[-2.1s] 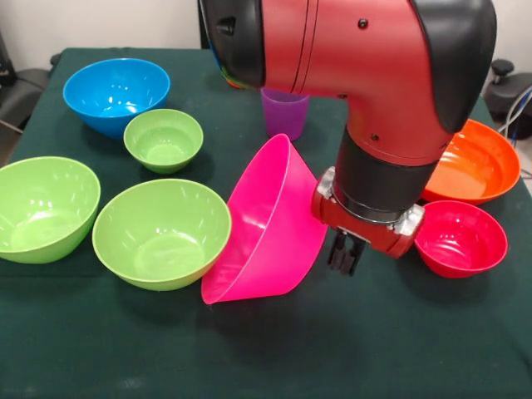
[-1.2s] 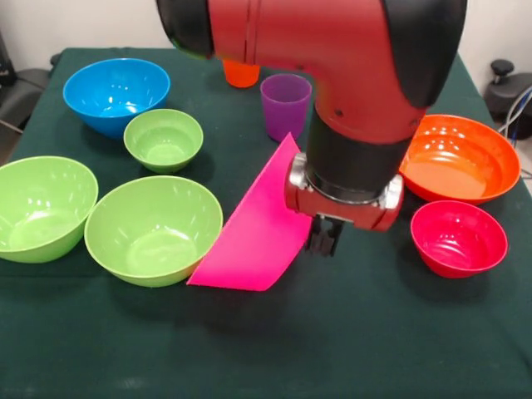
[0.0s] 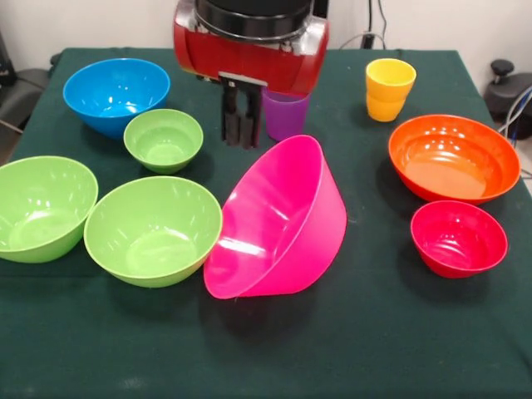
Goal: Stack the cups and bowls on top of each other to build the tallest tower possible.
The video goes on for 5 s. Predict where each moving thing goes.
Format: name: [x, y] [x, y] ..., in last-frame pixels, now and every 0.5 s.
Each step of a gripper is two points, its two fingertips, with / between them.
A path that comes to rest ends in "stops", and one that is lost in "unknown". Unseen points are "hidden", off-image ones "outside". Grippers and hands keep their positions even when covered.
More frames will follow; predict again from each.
large pink bowl: [275, 219] [275, 218] [275, 218] [275, 218] [275, 218] [275, 218] [275, 218] [275, 218] [275, 218] [269, 206] [281, 195]
robot gripper: [232, 144]/[249, 147] [299, 190]/[315, 193] [344, 232]/[360, 234] [346, 238]/[361, 240] [385, 249]/[400, 252] [440, 268]/[455, 271] [436, 289]/[449, 292] [425, 296]/[438, 300] [420, 296]/[432, 300] [336, 271]/[347, 275] [195, 223]/[206, 227]

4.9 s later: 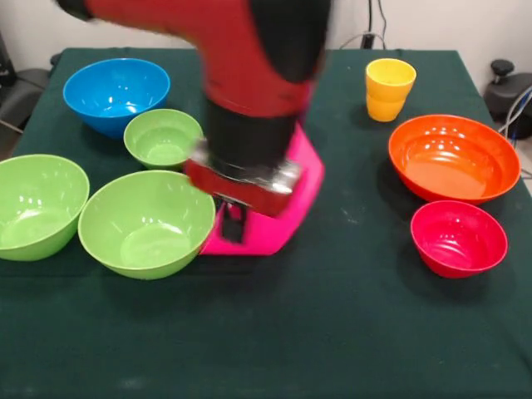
large pink bowl: [261, 191] [340, 206] stops
small red bowl: [459, 239] [472, 243] stops
robot gripper: [227, 239]/[238, 243] [107, 175]/[120, 179] [157, 175]/[171, 178] [248, 195]/[263, 198] [335, 219]/[350, 223] [441, 223]/[456, 226] [404, 190]/[417, 195] [359, 185]/[372, 191] [376, 173]/[388, 178] [384, 163]/[396, 169] [355, 166]/[366, 172]

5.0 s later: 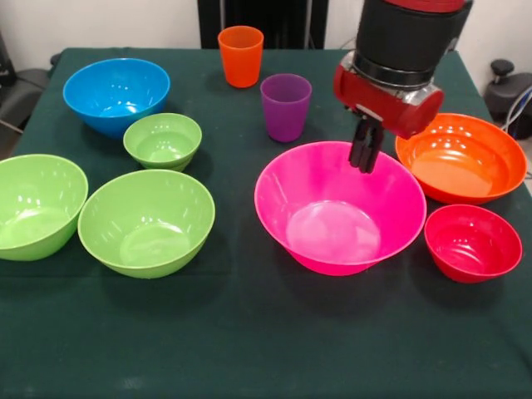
robot gripper: [355, 166]/[366, 172] [336, 166]/[348, 172] [346, 165]/[358, 170] [362, 160]/[376, 163] [373, 155]/[387, 158] [374, 151]/[387, 154] [363, 149]/[377, 152] [347, 149]/[360, 153] [316, 148]/[328, 152] [282, 144]/[293, 149] [269, 135]/[280, 139]

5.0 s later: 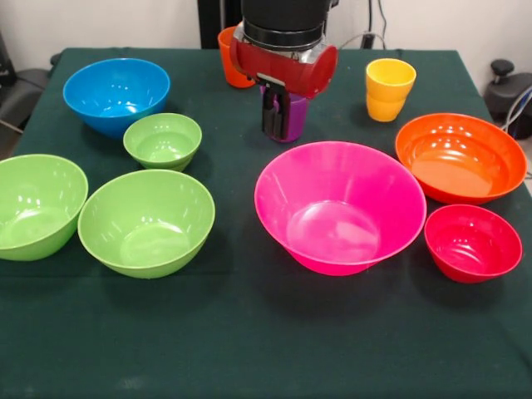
robot gripper: [269, 135]/[280, 139] [261, 126]/[272, 129] [262, 118]/[273, 122] [245, 119]/[256, 123] [213, 118]/[223, 122] [165, 111]/[175, 115] [160, 111]/[169, 114] [165, 101]/[174, 105] [168, 76]/[177, 81] [165, 77]/[174, 81] [164, 88]/[174, 92]

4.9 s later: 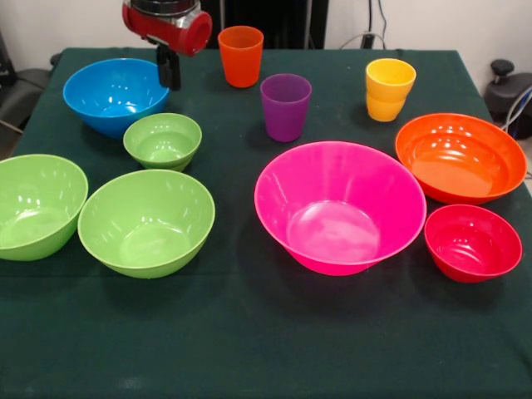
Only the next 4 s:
robot gripper: [165, 86]/[174, 90] [162, 96]/[177, 102] [153, 95]/[183, 106] [146, 96]/[181, 108] [145, 109]/[179, 122] [150, 121]/[184, 133] [152, 123]/[186, 135] [146, 115]/[181, 127] [139, 104]/[173, 116]

